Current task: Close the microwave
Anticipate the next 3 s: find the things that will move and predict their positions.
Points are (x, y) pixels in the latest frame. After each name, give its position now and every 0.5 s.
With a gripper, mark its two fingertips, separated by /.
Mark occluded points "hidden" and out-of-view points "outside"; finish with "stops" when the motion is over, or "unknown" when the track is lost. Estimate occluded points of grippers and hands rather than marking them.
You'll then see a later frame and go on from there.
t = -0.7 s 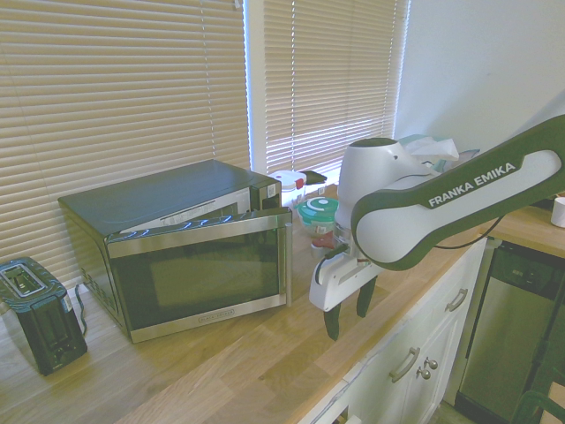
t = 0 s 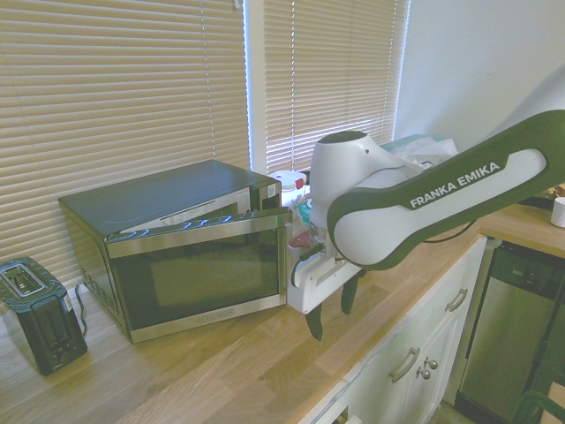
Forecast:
microwave door: (206, 272) (206, 272) (203, 268) (200, 265) (198, 262) (195, 260) (193, 258)
robot gripper: (319, 339)/(347, 313) (274, 311)/(304, 285) (249, 286)/(279, 263) (233, 270)/(263, 248) (231, 270)/(260, 248) (230, 270)/(257, 248) (230, 270)/(255, 247)

